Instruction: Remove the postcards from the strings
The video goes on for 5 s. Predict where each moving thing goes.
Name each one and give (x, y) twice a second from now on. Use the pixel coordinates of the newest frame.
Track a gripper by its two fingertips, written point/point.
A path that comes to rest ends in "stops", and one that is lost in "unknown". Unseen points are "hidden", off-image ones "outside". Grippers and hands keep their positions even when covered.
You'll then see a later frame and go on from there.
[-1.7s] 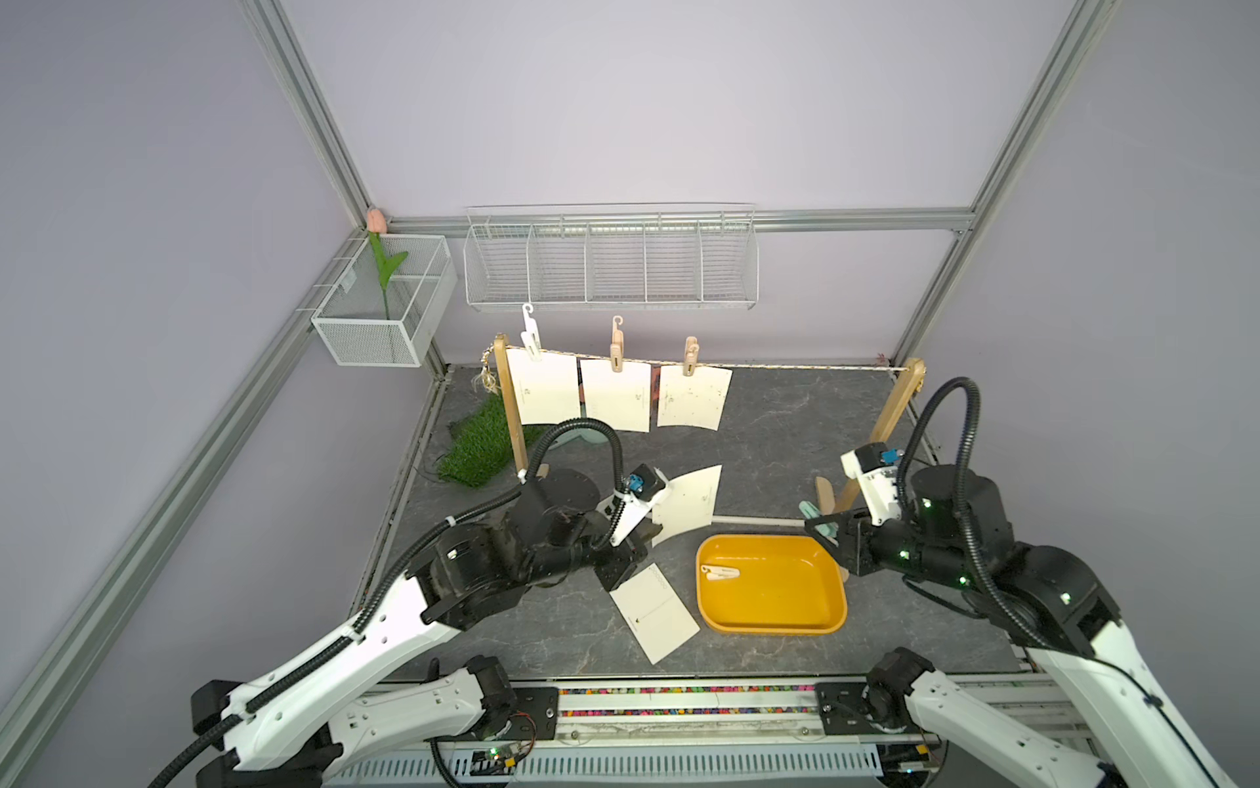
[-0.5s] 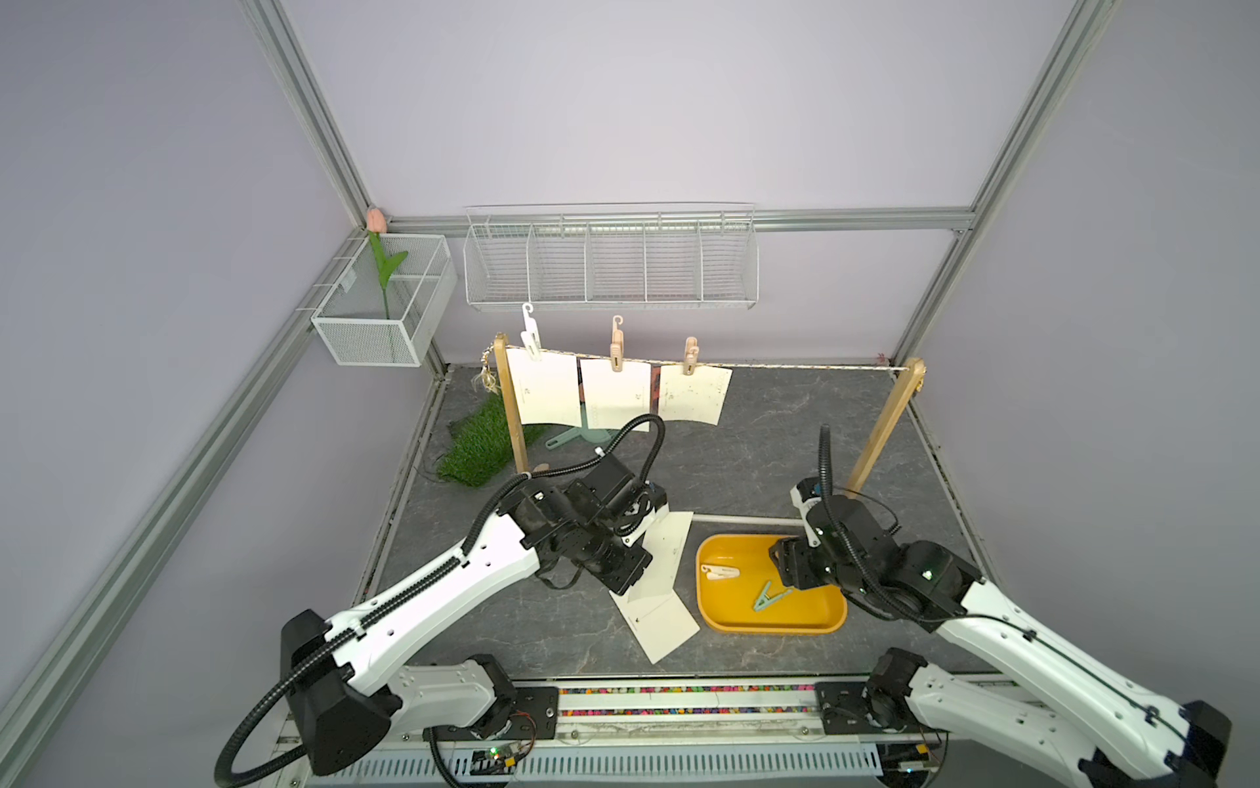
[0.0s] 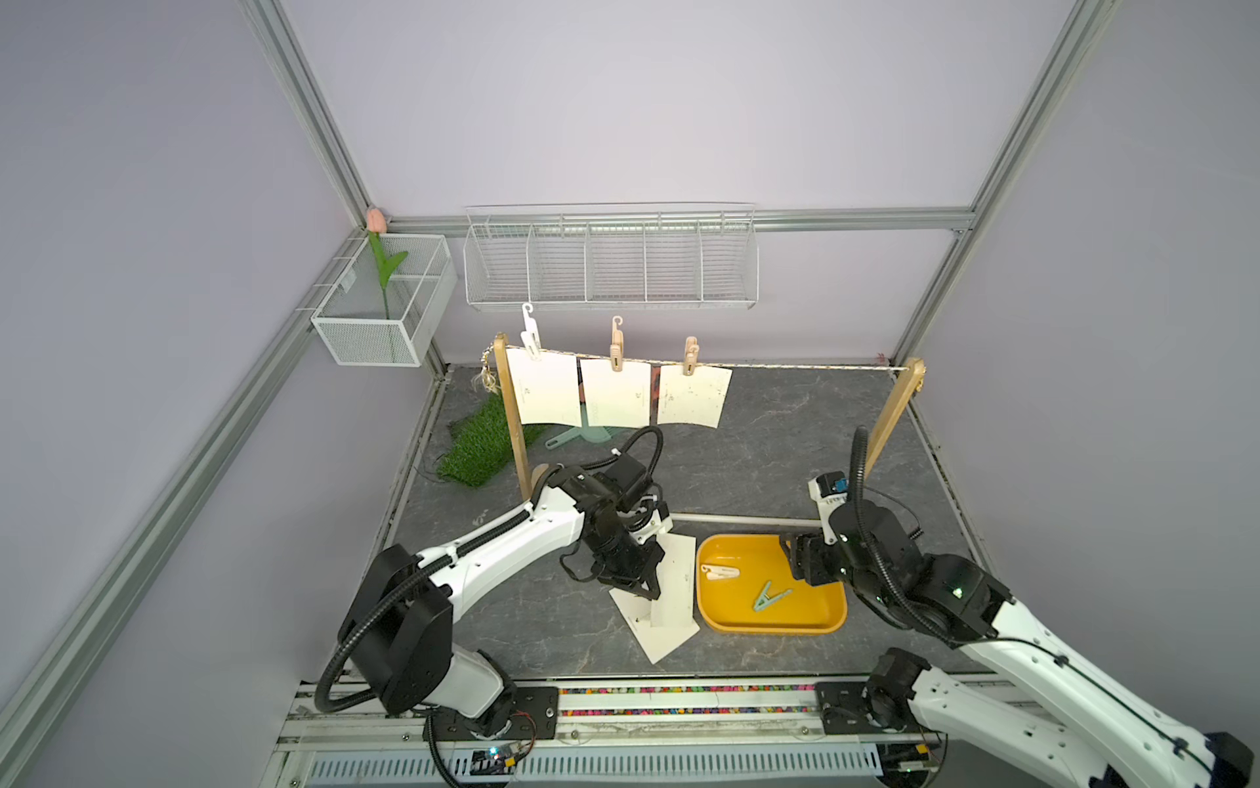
robot's left gripper: (656, 597)/(657, 597) (657, 599)/(658, 599) (651, 596)/(656, 597) (631, 579)/(642, 582) (624, 522)/(648, 538) (644, 551)/(663, 568) (676, 561)/(694, 593) (658, 426)/(687, 460) (651, 400)/(679, 430) (657, 380)/(684, 410) (665, 386)/(686, 416)
robot's right gripper: (781, 539)/(818, 532) (784, 537)/(822, 531) (782, 536)/(820, 530) (774, 541)/(813, 531) (765, 501)/(799, 456) (750, 475)/(784, 428) (757, 471)/(789, 410) (710, 394)/(740, 333) (710, 392)/(735, 335) (700, 396)/(721, 340) (699, 400)/(717, 343)

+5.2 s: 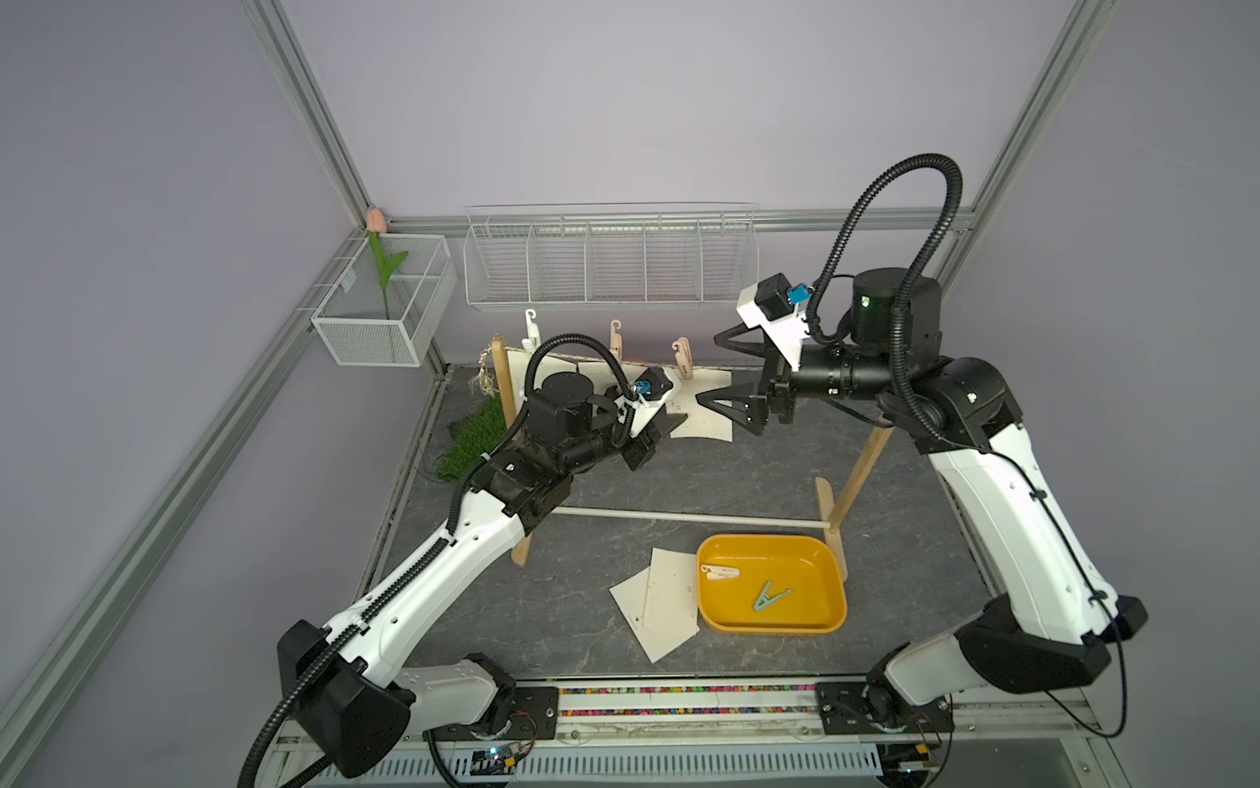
cream postcard: (697, 404) (689, 400) (690, 399) (691, 398) (687, 408) (671, 444) (656, 480) (639, 505) (620, 526) (584, 529) (569, 543)
pinkish-beige clothespin: (683, 357) (685, 359) (685, 359) (684, 357) (690, 364) (723, 399) (756, 435) (777, 509) (796, 586) (801, 595) (803, 599)
robot's left gripper: (672, 399)/(685, 418) (675, 405)/(677, 408) (675, 405)/(676, 407) (675, 406)/(676, 407) (677, 411)/(678, 412) (677, 453)/(678, 455) (639, 494)/(640, 496) (614, 543)/(615, 545) (604, 545)/(606, 546) (579, 539)/(580, 539) (568, 563)/(568, 561)
robot's right gripper: (698, 397)/(715, 342) (685, 373)/(701, 325) (677, 370)/(687, 333) (671, 366)/(675, 347) (672, 358)/(675, 346) (715, 311)/(722, 297) (743, 421)/(750, 409) (766, 541)/(777, 535) (792, 563)/(821, 560) (775, 539)/(814, 531) (766, 528)/(806, 518)

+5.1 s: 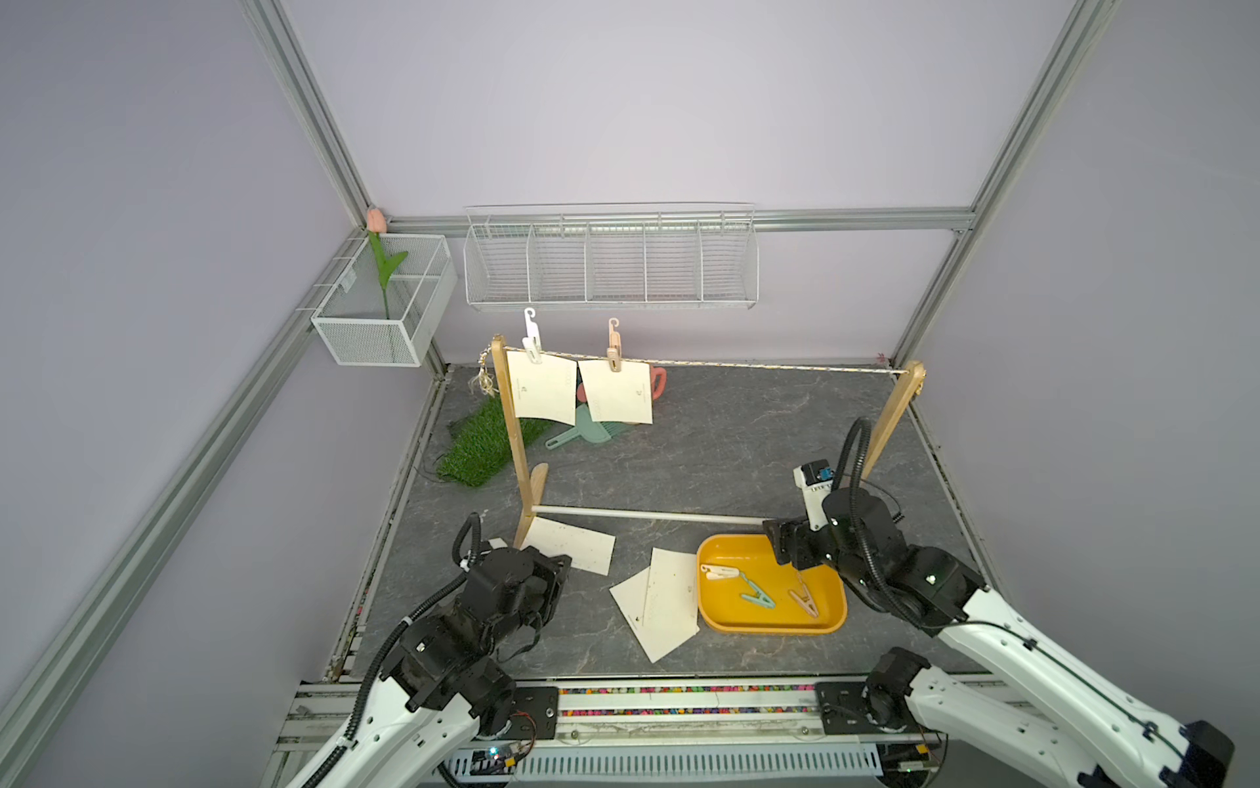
cream postcard: (569, 546) (579, 551) (598, 562) (612, 572) stops
robot's left gripper: (568, 561)/(569, 560) (577, 566)/(577, 564) (595, 573)/(596, 571) (613, 583)/(613, 581) (616, 586)/(616, 584) (615, 587)/(616, 582) (609, 590)/(612, 577) (597, 526)/(615, 513) (581, 419)/(620, 442) (576, 403)/(605, 424) (576, 385)/(605, 405)
robot's right gripper: (765, 524)/(806, 514) (745, 480)/(789, 478) (738, 467)/(784, 465) (747, 479)/(793, 476) (748, 481)/(796, 476) (746, 482)/(793, 477) (747, 480)/(794, 475) (719, 507)/(743, 470) (703, 431)/(720, 362) (652, 361)/(671, 311) (647, 366)/(662, 319)

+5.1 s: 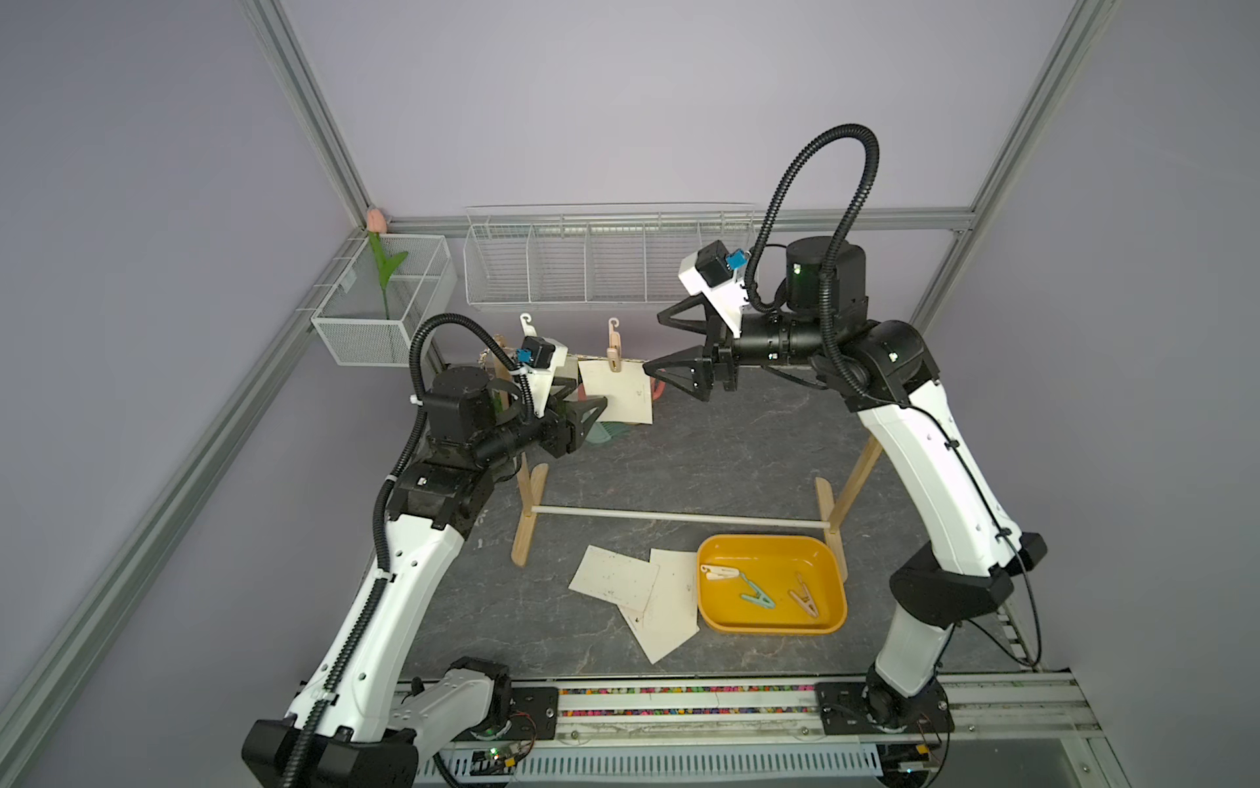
cream postcard: (616, 392) (618, 392) (619, 390) (616, 388) (617, 394) (616, 418) (607, 453) (598, 500) (602, 528) (596, 552) (585, 575)
pinkish-beige clothespin: (614, 345) (614, 345) (614, 343) (614, 344) (614, 342) (631, 327) (687, 369) (744, 508) (784, 577) (793, 607) (793, 607)
robot's left gripper: (576, 383)/(605, 403) (590, 379)/(609, 396) (599, 388)/(600, 390) (598, 389)/(600, 390) (598, 392)/(600, 394) (598, 424)/(599, 425) (587, 460)/(588, 461) (579, 507)/(580, 507) (582, 533)/(583, 533) (579, 556)/(580, 555) (570, 588)/(571, 586)
robot's right gripper: (645, 368)/(659, 321) (633, 369)/(644, 325) (618, 360)/(631, 312) (600, 362)/(608, 330) (598, 344)/(601, 332) (611, 314)/(616, 300) (674, 376)/(681, 359) (727, 511)/(735, 498) (768, 567)/(788, 561) (765, 560)/(812, 551) (750, 545)/(795, 532)

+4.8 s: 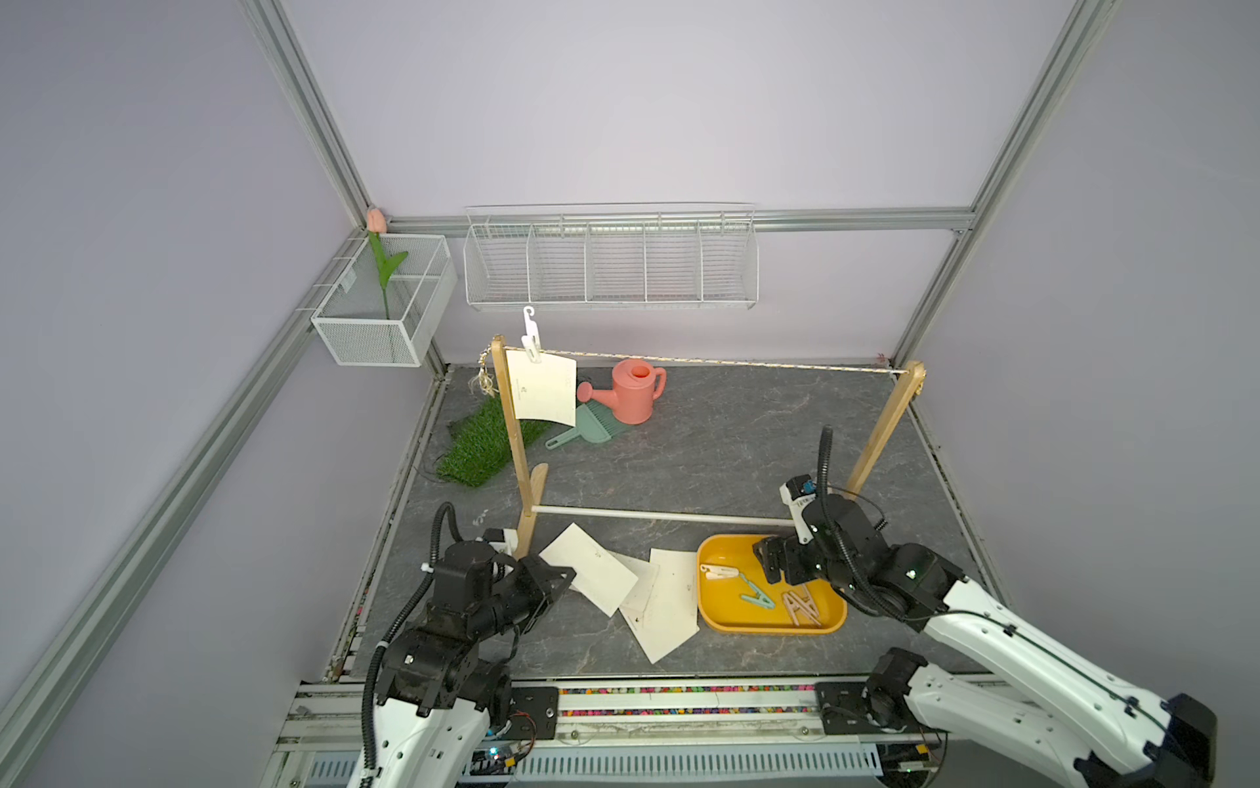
cream postcard: (589, 569) (581, 583) (610, 593) stops
robot's left gripper: (573, 575)/(574, 573) (567, 593)/(567, 591) (591, 598)/(592, 597) (602, 600)/(604, 594) (590, 596)/(596, 578) (601, 542)/(624, 531) (579, 476)/(593, 462) (566, 442)/(569, 430) (555, 435)/(558, 423) (552, 420)/(556, 411) (547, 428)/(548, 425)
robot's right gripper: (754, 548)/(800, 536) (747, 547)/(793, 533) (743, 546)/(788, 532) (743, 547)/(788, 530) (743, 545)/(788, 527) (706, 535)/(726, 490) (642, 423)/(660, 369) (560, 345)/(586, 300) (539, 340)/(567, 295) (528, 346)/(557, 305) (521, 342)/(553, 301)

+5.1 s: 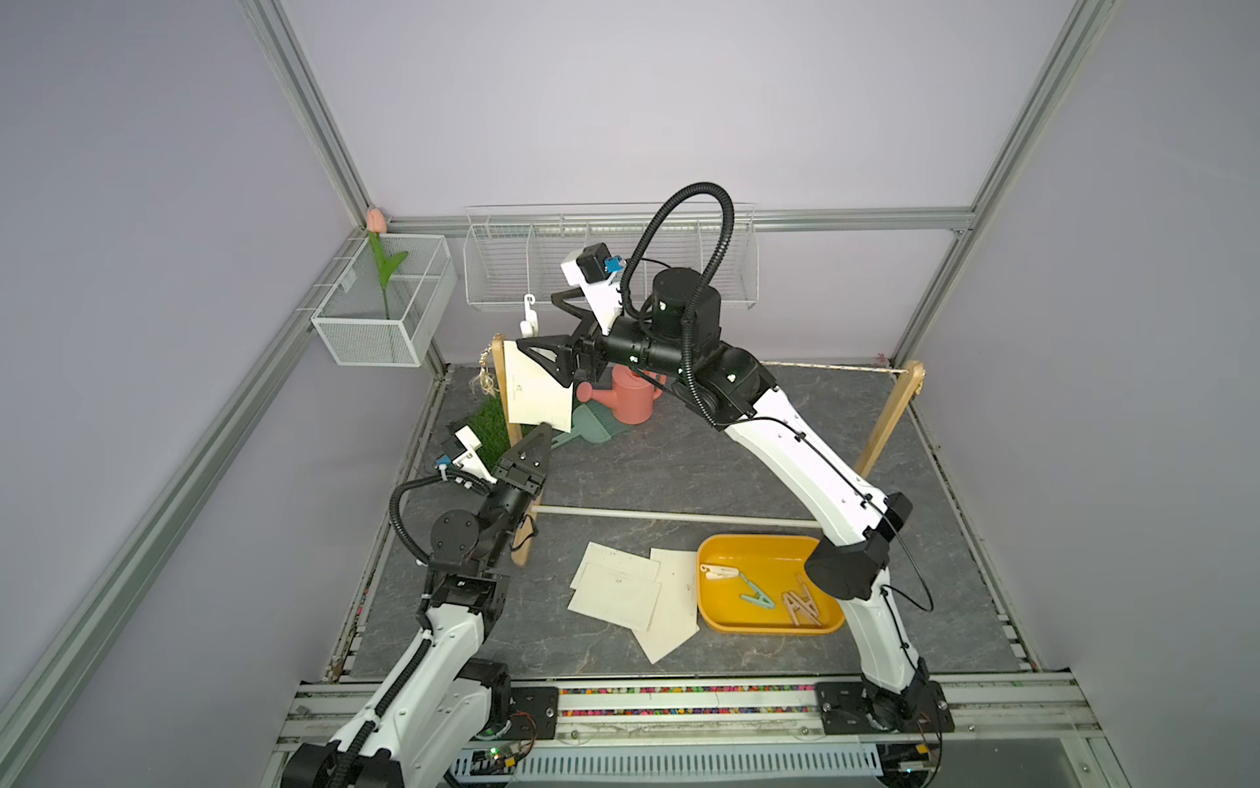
cream postcard: (539, 386) (539, 385) (538, 388) (536, 389) (535, 391) (536, 392) (538, 389) (541, 387) (541, 392) (547, 406) (581, 512)
white clothespin: (530, 323) (528, 321) (526, 324) (523, 329) (522, 331) (527, 328) (555, 315) (583, 302) (604, 319) (665, 394) (703, 463)
robot's left gripper: (547, 429)/(547, 427) (547, 431)/(547, 430) (546, 432)/(546, 432) (545, 433)/(545, 433) (544, 436)/(544, 435) (543, 436)/(543, 436) (542, 436)/(542, 436) (540, 438)/(540, 438) (538, 449)/(538, 449) (550, 464)/(550, 464) (552, 484)/(552, 484)
robot's right gripper: (518, 342)/(551, 300) (513, 342)/(534, 313) (510, 339)/(523, 320) (510, 337)/(518, 325) (511, 335)/(518, 325) (512, 333)/(519, 323) (528, 309)/(536, 298) (572, 297)/(581, 285) (591, 318)/(600, 307) (652, 396)/(660, 385) (692, 463)/(700, 455)

